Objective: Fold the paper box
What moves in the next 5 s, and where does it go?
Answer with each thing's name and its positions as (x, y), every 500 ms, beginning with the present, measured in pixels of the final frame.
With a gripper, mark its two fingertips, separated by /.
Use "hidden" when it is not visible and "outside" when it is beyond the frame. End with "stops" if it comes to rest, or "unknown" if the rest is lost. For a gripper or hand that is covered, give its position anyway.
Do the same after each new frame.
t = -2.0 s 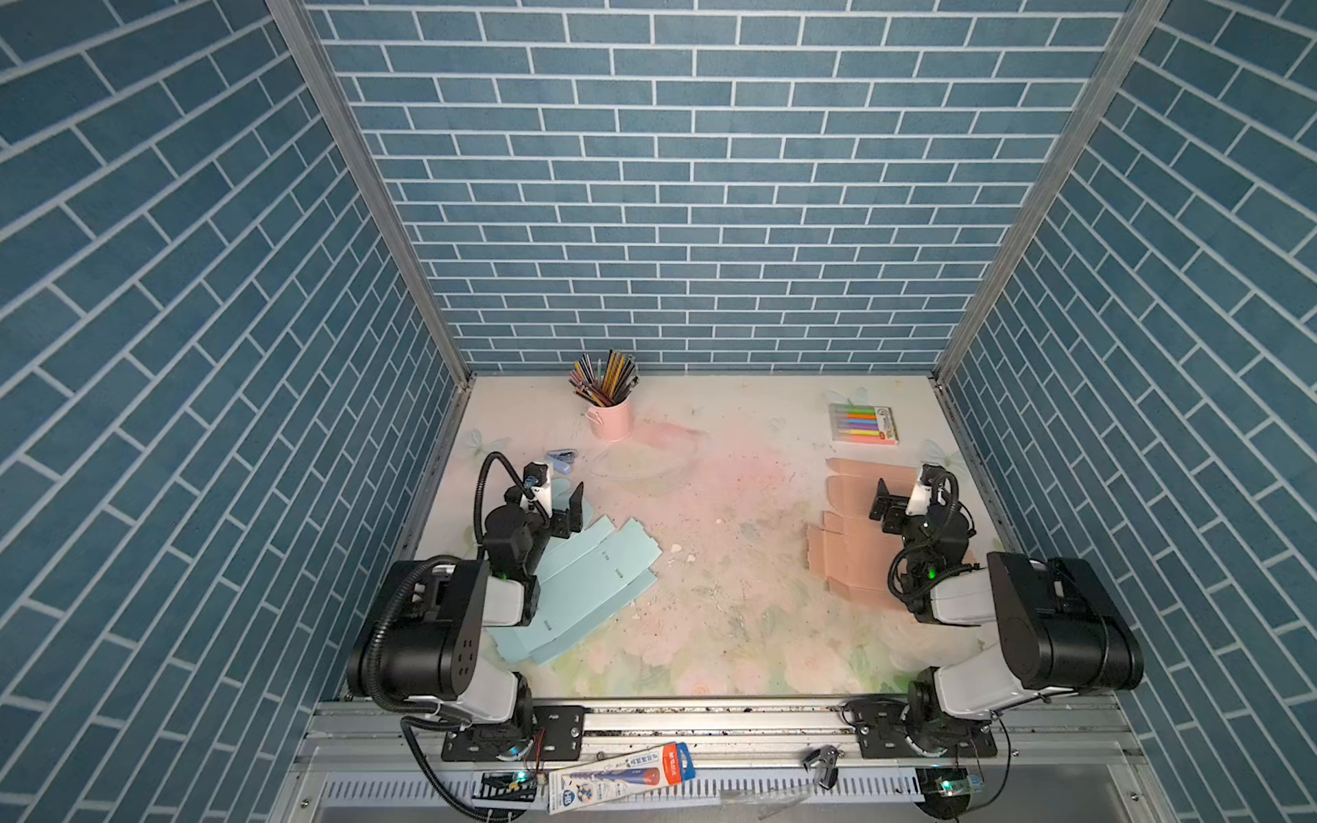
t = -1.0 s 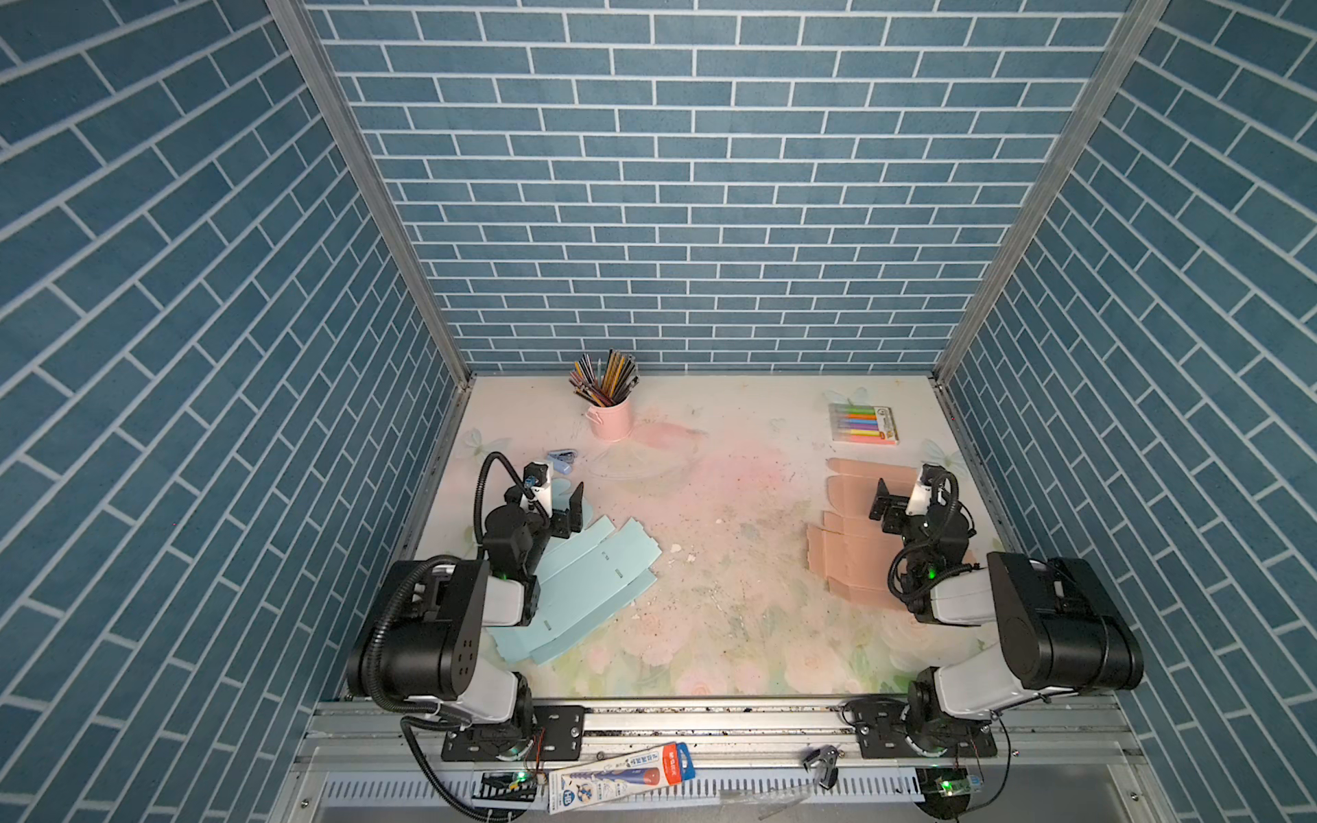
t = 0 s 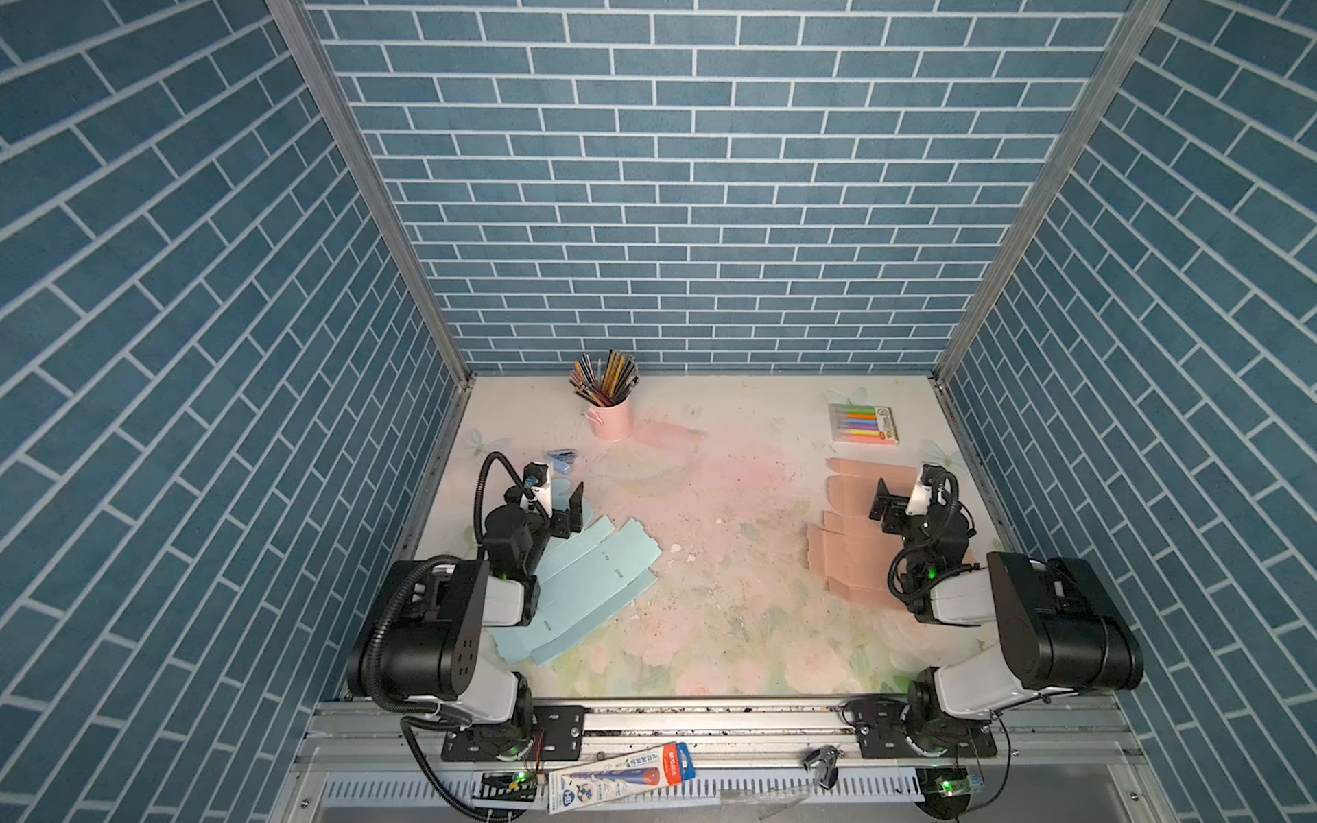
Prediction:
robot's left gripper: (538, 477)/(581, 485) (538, 477)/(581, 485) (537, 468)/(581, 476) (569, 458)/(613, 467) (608, 481)/(646, 480) (607, 487)/(642, 482) (584, 482)/(615, 472) (578, 473)/(609, 464) stops
robot's right gripper: (883, 482)/(934, 489) (883, 482)/(934, 489) (886, 478)/(939, 485) (877, 462)/(929, 471) (800, 485)/(845, 492) (711, 517)/(747, 513) (659, 541)/(684, 534) (639, 551)/(657, 546) (639, 553)/(652, 550) stops

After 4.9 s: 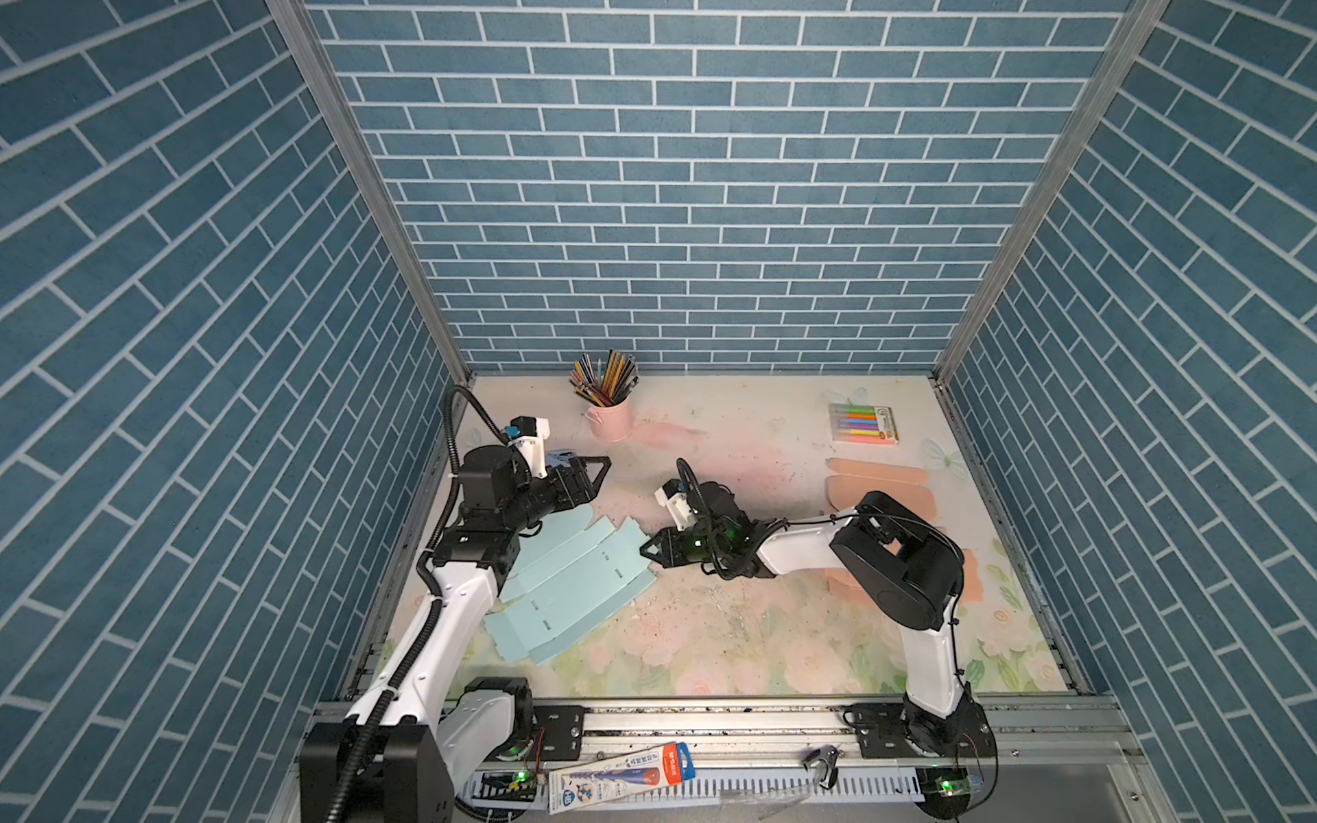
light blue paper box: (560, 576) (566, 572) (609, 549) (642, 560) (658, 558) stops
robot's left gripper: (577, 469)/(608, 461) (575, 465)/(607, 457) (576, 466)/(608, 459) (576, 469)/(607, 459) (589, 472)/(616, 464) (593, 472)/(624, 471) (618, 483)/(648, 487) (633, 495)/(662, 502) stops
robot's right gripper: (639, 552)/(643, 551) (646, 547)/(647, 547) (685, 524)/(686, 524) (722, 532)/(722, 532) (734, 522)/(736, 521) (735, 512)/(752, 508) (724, 541)/(752, 537) (728, 577)/(754, 586) (718, 579)/(738, 589) (714, 581)/(732, 591) (718, 586)/(728, 592)

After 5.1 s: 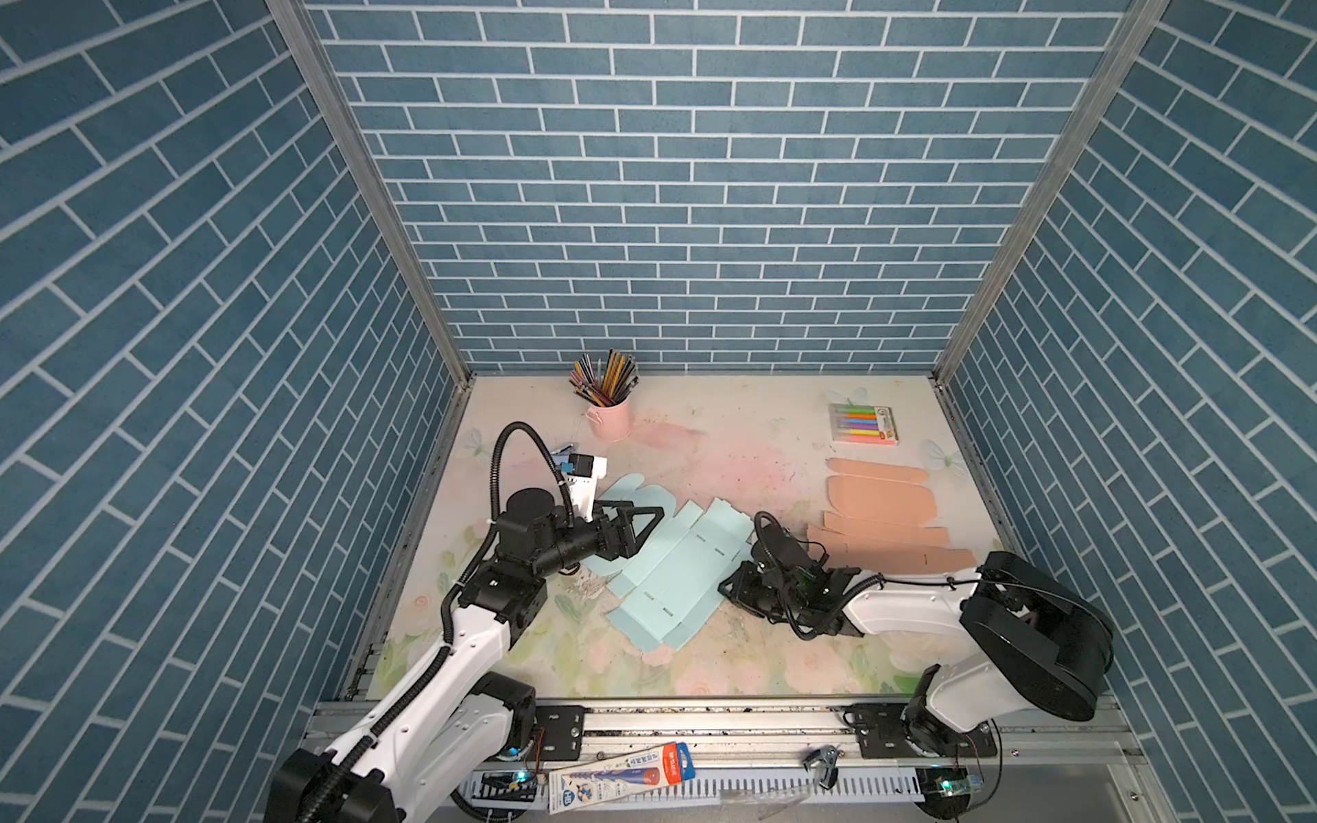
light blue paper box: (661, 558) (657, 570) (670, 566) (684, 562) (685, 562) (685, 562) (686, 562) (687, 562) (686, 559) (685, 566) (685, 577)
robot's left gripper: (634, 505)/(662, 512) (637, 506)/(663, 513) (638, 507)/(665, 513) (637, 513)/(664, 517) (636, 512)/(663, 517) (640, 512)/(667, 516) (643, 513)/(669, 517) (643, 513)/(669, 517) (655, 509)/(665, 510) (688, 489)/(689, 489) (716, 470)/(716, 470)
robot's right gripper: (719, 588)/(727, 592) (720, 581)/(723, 583) (740, 568)/(741, 569) (759, 558)/(760, 558) (751, 551)/(759, 554) (750, 574)/(763, 580) (752, 570)/(757, 572) (754, 570)/(755, 571) (751, 548)/(752, 549) (756, 544)/(757, 544) (755, 555)/(756, 555)

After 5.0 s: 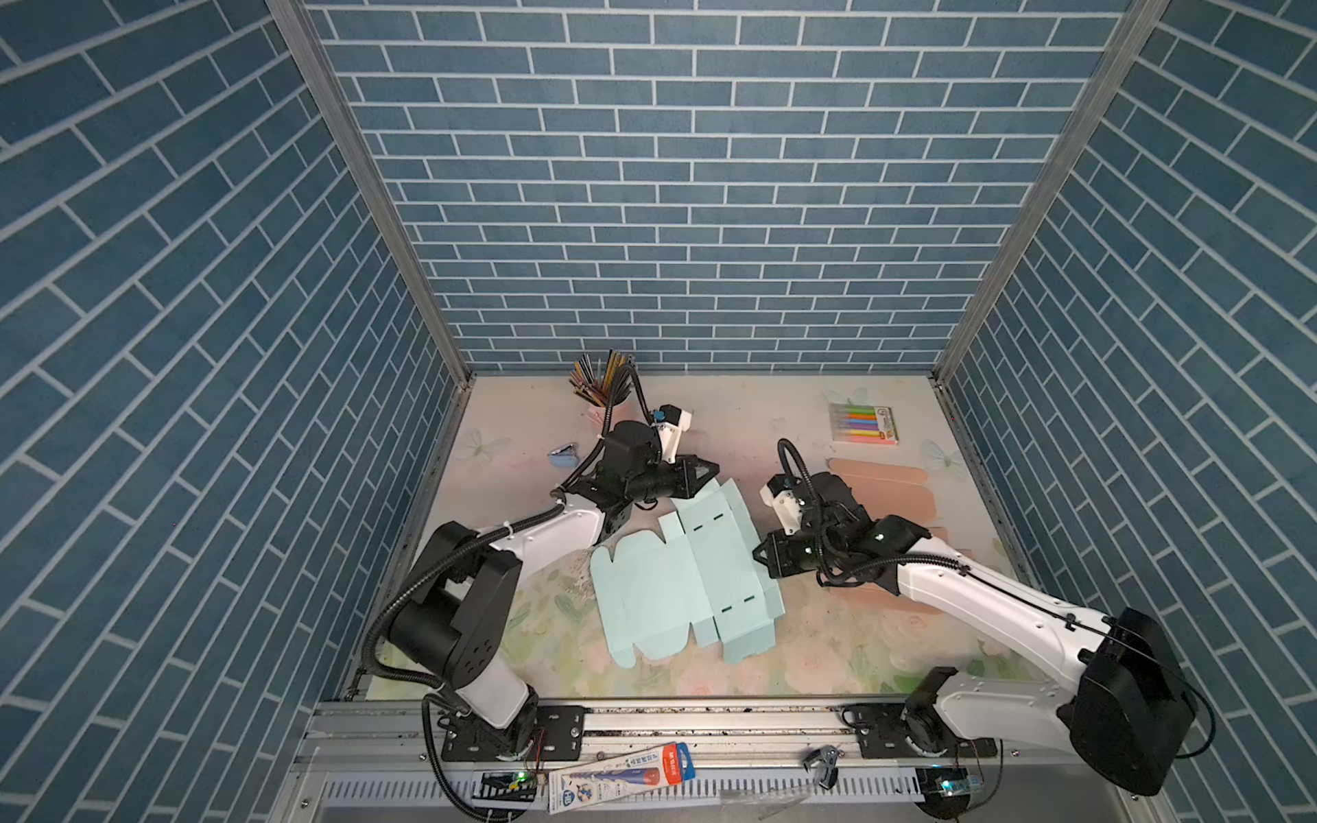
robot's left gripper: (717, 468)/(718, 468) (727, 466)/(727, 466) (731, 475)/(732, 475) (734, 459)/(735, 460) (739, 472)/(740, 472) (733, 480)/(734, 480) (730, 504)/(731, 504) (737, 517)/(738, 517) (720, 522)/(720, 522) (658, 510)/(658, 510) (657, 518)/(658, 518)

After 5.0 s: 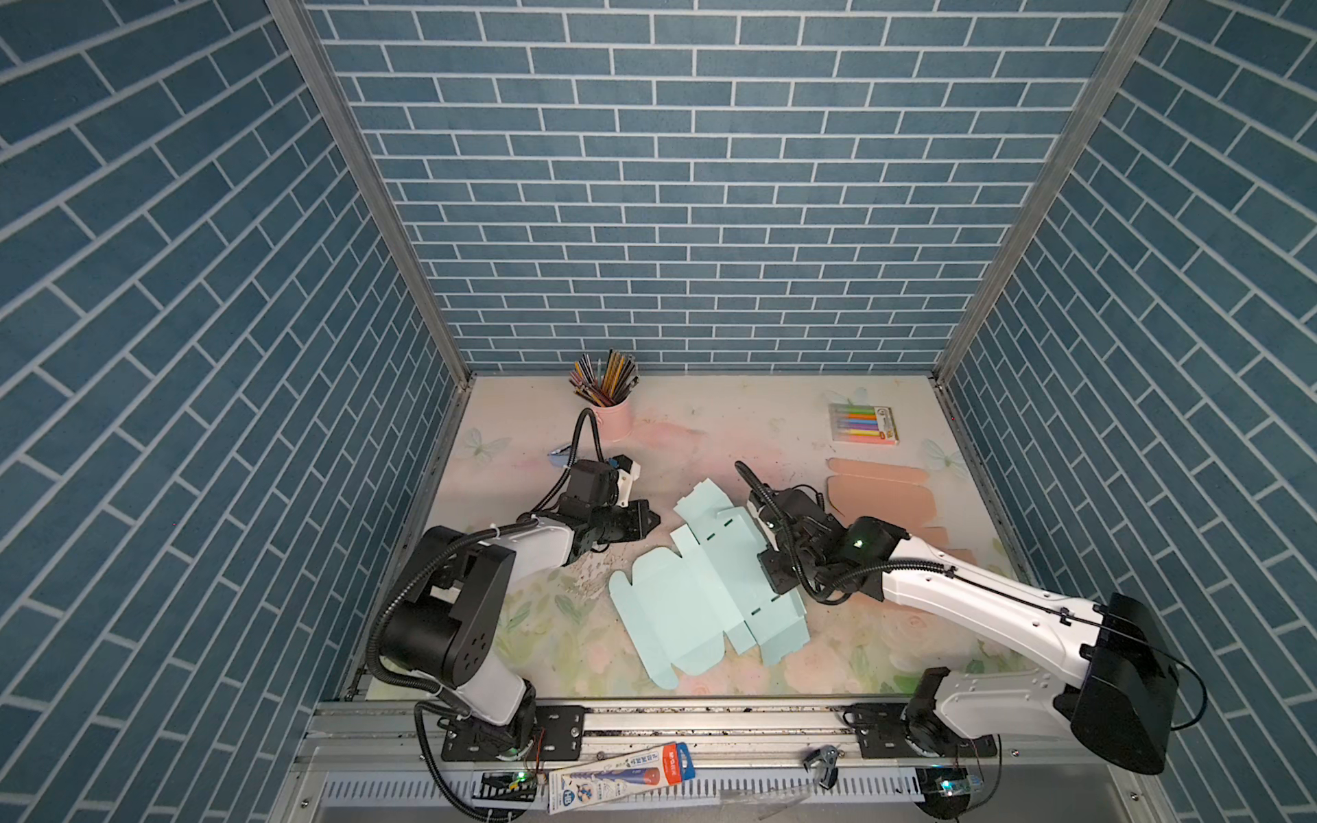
robot's left gripper: (659, 519)/(659, 519) (674, 526)/(675, 526) (679, 529)/(680, 530) (696, 547)/(696, 547) (700, 550)/(700, 550) (686, 531)/(687, 531) (661, 505)/(661, 505) (643, 496)/(644, 496) (659, 500)/(660, 499) (668, 514)/(668, 513) (674, 532)/(674, 532)
robot's right gripper: (769, 557)/(770, 556) (769, 558)/(770, 557) (767, 557)/(768, 556) (762, 552)/(763, 551) (762, 555)/(763, 554) (761, 557)/(762, 556) (756, 549)/(757, 548) (750, 545)/(751, 544) (740, 544)/(740, 543) stops

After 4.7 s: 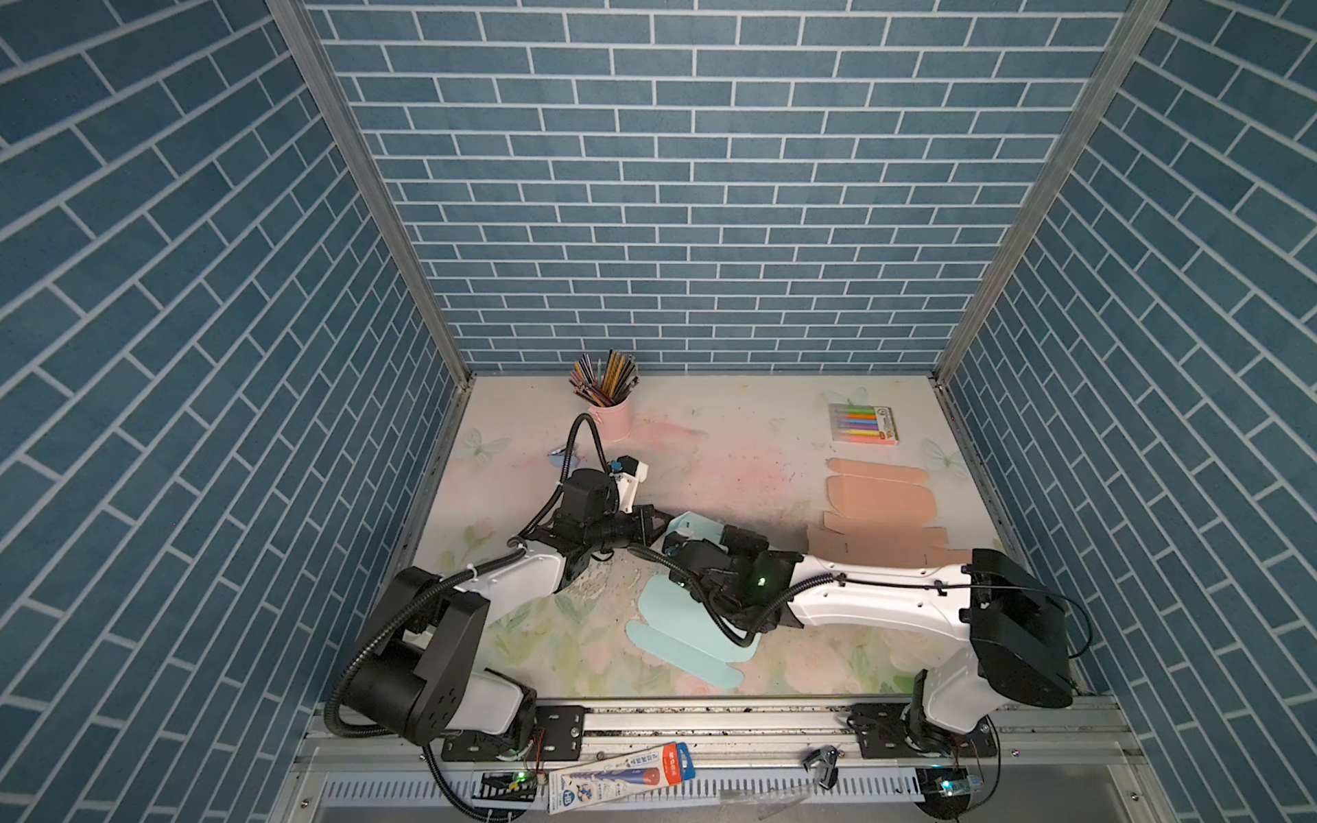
robot's left gripper: (673, 520)/(673, 520) (669, 543)/(671, 543) (663, 556)/(671, 557) (663, 560)/(677, 565) (669, 557)/(684, 566) (672, 552)/(687, 562) (677, 552)/(690, 561) (677, 550)/(683, 553) stops
robot's right gripper: (734, 536)/(735, 535) (738, 539)/(738, 538) (734, 541)/(734, 540) (734, 542)/(734, 541) (735, 544)/(735, 543) (736, 545)/(736, 545) (734, 546)/(734, 545) (730, 549)/(730, 548) (716, 562)/(720, 548) (707, 569)/(727, 538) (734, 504)/(768, 486)

